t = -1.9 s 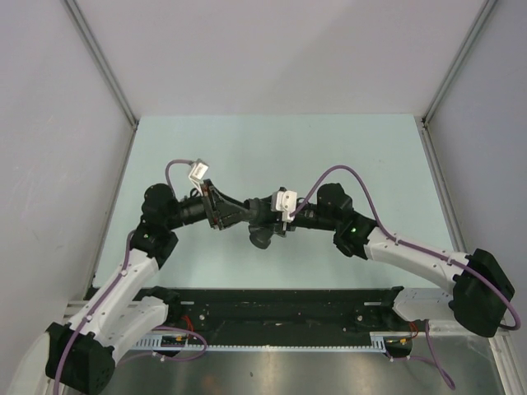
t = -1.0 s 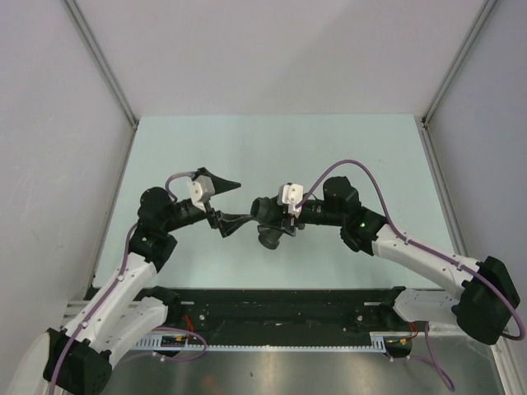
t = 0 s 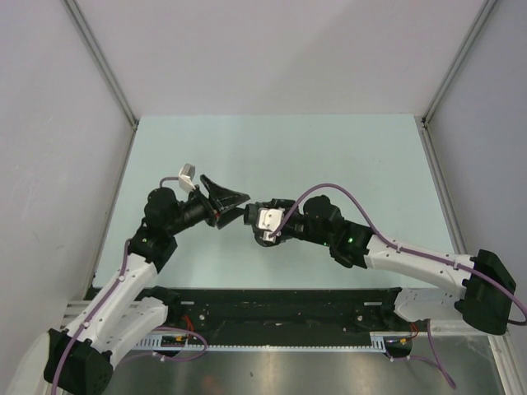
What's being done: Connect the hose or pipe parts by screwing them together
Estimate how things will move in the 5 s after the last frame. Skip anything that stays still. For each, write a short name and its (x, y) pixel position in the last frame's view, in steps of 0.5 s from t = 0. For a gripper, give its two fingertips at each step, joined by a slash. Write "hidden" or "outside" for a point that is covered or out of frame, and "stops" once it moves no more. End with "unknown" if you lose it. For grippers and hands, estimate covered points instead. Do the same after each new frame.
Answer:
dark grey Y-shaped pipe fitting: (268, 221) (270, 223) (270, 223) (271, 227) (272, 232) (275, 235) (278, 236) (278, 233) (276, 225) stops
dark grey threaded collar nut: (251, 215) (253, 217) (254, 218) (253, 222) (254, 226) (257, 230) (261, 231) (260, 227) (259, 218) stops
robot's left gripper: (244, 209)/(248, 196) (249, 213)/(255, 202) (250, 216)/(258, 207) (251, 212)/(254, 210) (255, 212)/(257, 214) (258, 221)/(259, 226) (262, 230)/(263, 237) (250, 201)/(262, 234) (237, 197)/(256, 212) (247, 221)/(258, 212) (253, 219)/(256, 216)
robot's right gripper: (259, 224)/(263, 204) (261, 227)/(264, 207) (262, 228)/(265, 208) (263, 233)/(265, 213) (263, 235)/(265, 215) (265, 241)/(266, 220) (268, 244)/(267, 224) (268, 239)/(268, 219) (268, 227)/(271, 207) (265, 227)/(267, 207) (263, 230)/(266, 209)

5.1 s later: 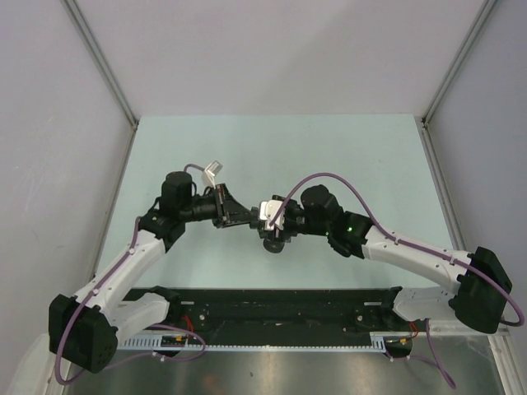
dark grey Y-shaped pipe fitting: (274, 225) (278, 231) (280, 233) (278, 230) (278, 224) (276, 224) (275, 227) (277, 231) (279, 235) (281, 235) (280, 227)
dark grey threaded collar nut: (256, 217) (262, 224) (264, 227) (261, 224) (261, 218) (260, 217) (260, 219) (261, 225) (263, 230) (262, 230) (261, 221)
robot's left gripper: (254, 218)/(256, 217) (261, 220)/(265, 230) (262, 214)/(264, 234) (247, 207)/(255, 239) (227, 193)/(248, 212) (246, 215)/(258, 210) (252, 223)/(262, 213) (257, 222)/(262, 219) (263, 223)/(267, 238) (263, 221)/(263, 238) (252, 210)/(256, 227)
robot's right gripper: (264, 230)/(266, 209) (269, 236)/(270, 216) (271, 239)/(271, 219) (269, 237)/(268, 218) (270, 229)/(272, 209) (269, 229)/(271, 209) (266, 232)/(268, 212) (266, 236)/(267, 216) (270, 244)/(269, 225) (271, 243)/(269, 225) (272, 238)/(274, 208)

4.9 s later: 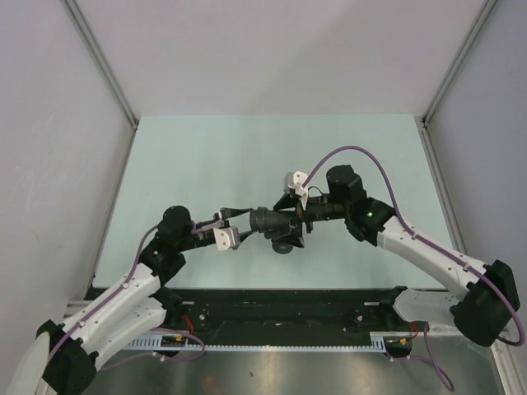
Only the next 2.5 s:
dark grey Y-shaped pipe fitting: (279, 225) (288, 234) (310, 213) stops
dark grey threaded collar nut: (258, 220) (287, 227) (299, 223) (298, 218) stops
robot's left gripper: (252, 211)/(256, 227) (249, 199)/(249, 199) (239, 186)/(246, 191) (210, 173)/(235, 182) (214, 191)/(235, 205) (211, 193)/(232, 208)
robot's right gripper: (272, 239)/(273, 209) (283, 226)/(292, 194) (287, 204)/(310, 186) (300, 198)/(328, 191) (329, 200)/(359, 199) (334, 206)/(363, 205)

